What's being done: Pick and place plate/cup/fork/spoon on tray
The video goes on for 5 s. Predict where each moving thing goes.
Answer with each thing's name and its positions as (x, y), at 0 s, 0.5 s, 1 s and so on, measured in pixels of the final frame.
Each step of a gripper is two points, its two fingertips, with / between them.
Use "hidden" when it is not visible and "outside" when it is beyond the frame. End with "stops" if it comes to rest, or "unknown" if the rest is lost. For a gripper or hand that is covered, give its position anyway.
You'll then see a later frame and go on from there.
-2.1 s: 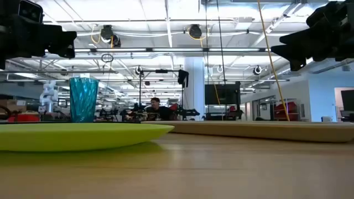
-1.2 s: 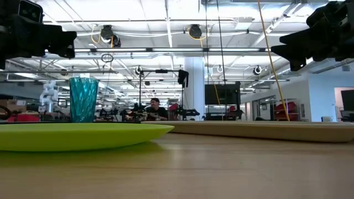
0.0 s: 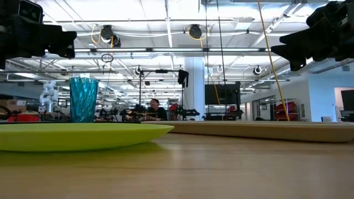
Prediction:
robot's left gripper: (75, 34)/(61, 29) (75, 28)/(61, 24) (73, 15)/(58, 7) (76, 19)/(62, 9) (87, 28)/(79, 19) (91, 24)/(88, 15) (97, 28)/(94, 21) (99, 31)/(96, 24) (101, 36)/(99, 28) (101, 33)/(99, 26) (98, 11)/(96, 4)
robot's right gripper: (280, 45)/(273, 54) (280, 40)/(272, 50) (279, 35)/(272, 47) (279, 35)/(272, 47) (273, 17)/(269, 27) (239, 10)/(236, 17) (220, 50)/(220, 57) (233, 80)/(232, 85) (295, 85)/(291, 84) (330, 79)/(340, 82) (350, 92)/outside

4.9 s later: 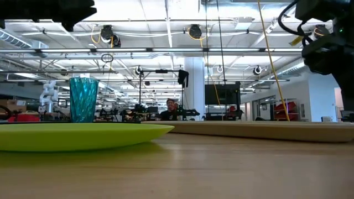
beige tray: (249, 130) (249, 130) (249, 130) (249, 131) (242, 132) (235, 132) (230, 132) (222, 132) (211, 132) (208, 132) (205, 132)
lime green plate: (69, 137) (69, 137) (69, 137) (69, 137) (53, 141) (44, 143) (42, 144) (27, 146) (23, 146) stops
robot's left gripper: (98, 11)/(95, 4) (98, 11)/(96, 6) (98, 18)/(96, 12) stops
robot's right gripper: (351, 90)/outside outside (344, 122)/outside (349, 122)/outside (353, 121)/outside (330, 118)/(339, 122) (317, 119)/(323, 121) (310, 121)/(315, 122) (294, 116)/(300, 119) (302, 118)/(310, 122) (300, 114)/(309, 119)

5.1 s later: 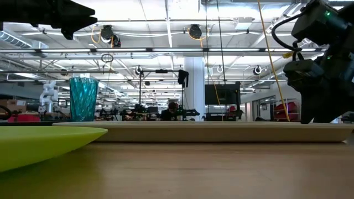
beige tray: (205, 132) (203, 132) (201, 132) (200, 132) (200, 132) (199, 132) stops
robot's right gripper: (303, 113)/(312, 119) (307, 111)/(315, 117) (309, 111)/(317, 117) (311, 111)/(318, 117) (310, 110)/(317, 116) (309, 110)/(316, 116) (305, 98)/(312, 105) (313, 104)/(320, 110) (308, 109)/(315, 116) (310, 108)/(317, 115) (312, 99)/(319, 106)

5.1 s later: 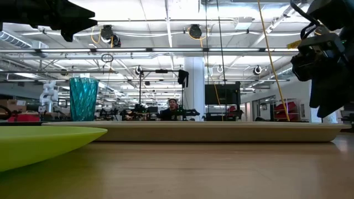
robot's left gripper: (98, 23)/(96, 16) (98, 30)/(97, 24) (98, 34)/(98, 28) (103, 36)/(104, 31) (106, 42)/(108, 38) (107, 36)/(111, 34) (106, 43)/(109, 41) (93, 41)/(96, 39) (78, 64)/(81, 65) (78, 71)/(79, 71) (81, 78)/(81, 79)
robot's right gripper: (311, 96)/(318, 104) (278, 66)/(281, 76) (256, 6)/(253, 15) (246, 23)/(245, 29) (240, 24)/(240, 28) (236, 32)/(237, 35) (235, 13)/(236, 17) (235, 8)/(236, 12) (235, 3)/(236, 8) (235, 6)/(235, 11) (235, 7)/(235, 12)

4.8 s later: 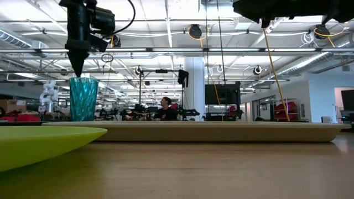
translucent teal cup: (84, 102) (84, 102) (84, 102) (81, 102) (91, 86) (108, 77) (125, 77) (127, 86) (127, 91) (127, 94) (125, 97)
robot's left gripper: (79, 77)/(79, 77) (81, 79)/(81, 80) (84, 89)/(83, 89) (81, 91)/(81, 91) (93, 73)/(93, 73) (108, 62)/(108, 62) (125, 62)/(125, 62) (126, 74)/(126, 74) (127, 77)/(127, 77) (126, 80)/(126, 80) (123, 85)/(123, 85)
robot's right gripper: (235, 6)/(235, 11) (234, 9)/(235, 13) (234, 10)/(235, 15) (234, 11)/(235, 16) (234, 14)/(236, 18) (235, 12)/(236, 16) (234, 15)/(236, 19) stops

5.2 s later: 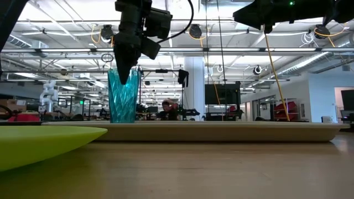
robot's left gripper: (124, 86)/(124, 86) (125, 86)/(125, 86) (125, 85)/(125, 85) (127, 85)/(127, 84) (124, 85)/(124, 84) (124, 79)/(124, 78) (124, 74)/(125, 72) (122, 74)/(123, 71) (127, 62)/(128, 59) (144, 19)/(144, 12) outside
robot's right gripper: (234, 16)/(236, 20) (234, 16)/(236, 20) (234, 16)/(236, 20) (234, 15)/(236, 19) (234, 16)/(236, 20) (234, 16)/(236, 20) (234, 16)/(236, 20) (234, 16)/(236, 20) (234, 16)/(236, 20) (234, 17)/(236, 21) (235, 3)/(235, 9)

